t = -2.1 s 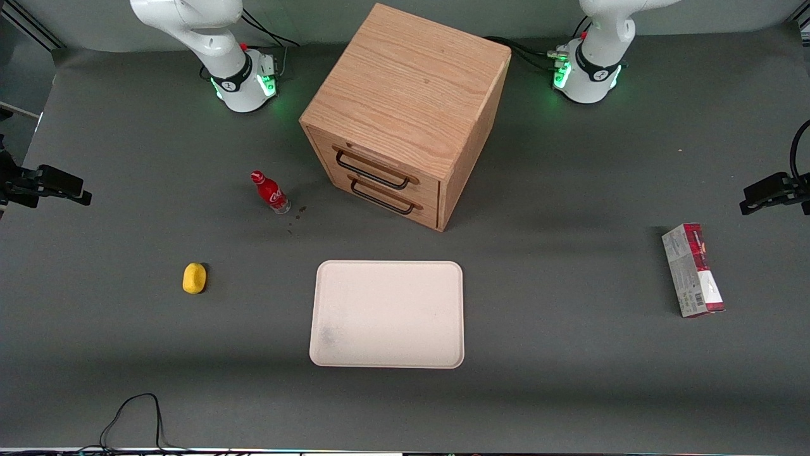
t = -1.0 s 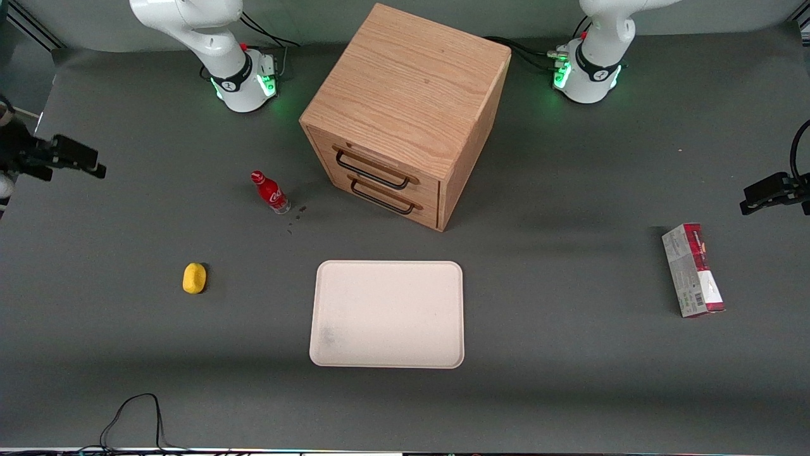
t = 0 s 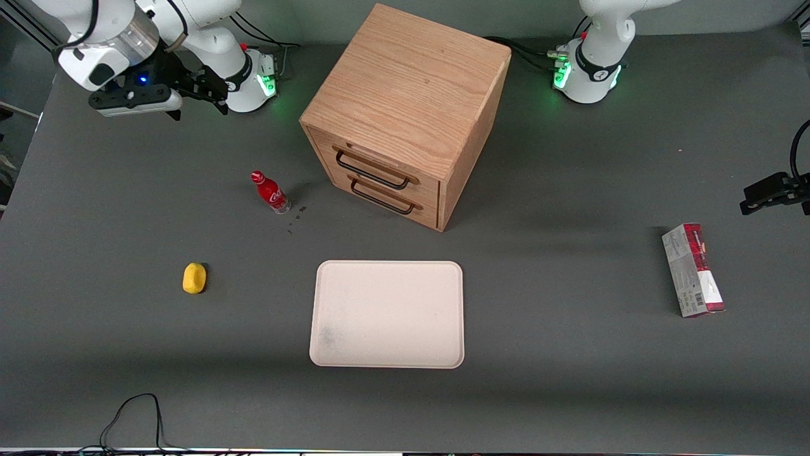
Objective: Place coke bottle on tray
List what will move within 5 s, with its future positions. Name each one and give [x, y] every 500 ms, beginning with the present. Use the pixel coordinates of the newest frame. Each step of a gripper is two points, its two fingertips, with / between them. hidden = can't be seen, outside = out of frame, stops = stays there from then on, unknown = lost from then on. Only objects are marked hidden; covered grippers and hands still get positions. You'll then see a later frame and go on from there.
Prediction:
red coke bottle: [271, 194] [271, 194] [271, 194] [271, 194] [271, 194] [271, 194] [271, 194] [258, 192] [239, 182] [219, 173] [245, 221]
gripper: [180, 116]/[224, 111] [201, 140]/[242, 136] [224, 165]/[262, 162] [236, 176]/[271, 173] [243, 185]/[277, 183] [243, 185]/[277, 184] [255, 184]/[268, 184] [252, 183]/[264, 183] [217, 171]/[232, 170] [184, 144]/[201, 143] [217, 210]/[234, 209]

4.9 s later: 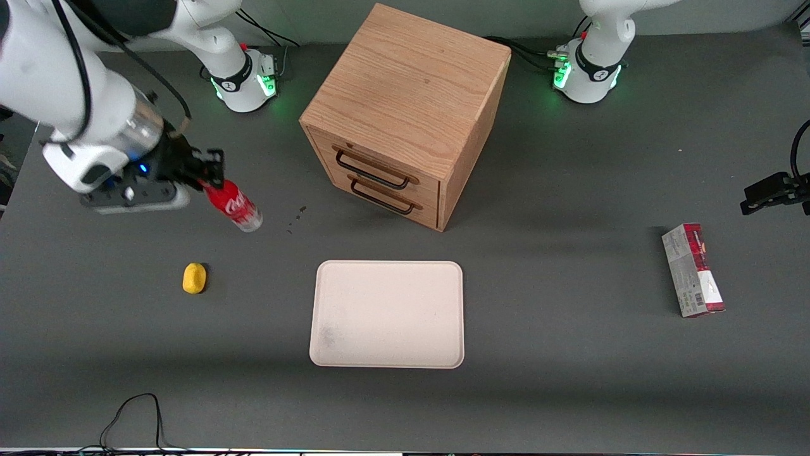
red coke bottle: [233, 204] [278, 270] [302, 293] [317, 309] [326, 319] stops
gripper: [204, 187]/[221, 186] [257, 262]/[273, 260] [279, 281]/[295, 279] [295, 301]/[310, 298] [311, 314]/[325, 310] [310, 323]/[323, 320] [300, 325]/[331, 317] [265, 288]/[309, 278] [186, 227]/[238, 220] [89, 209]/[138, 209] [67, 196]/[115, 195]

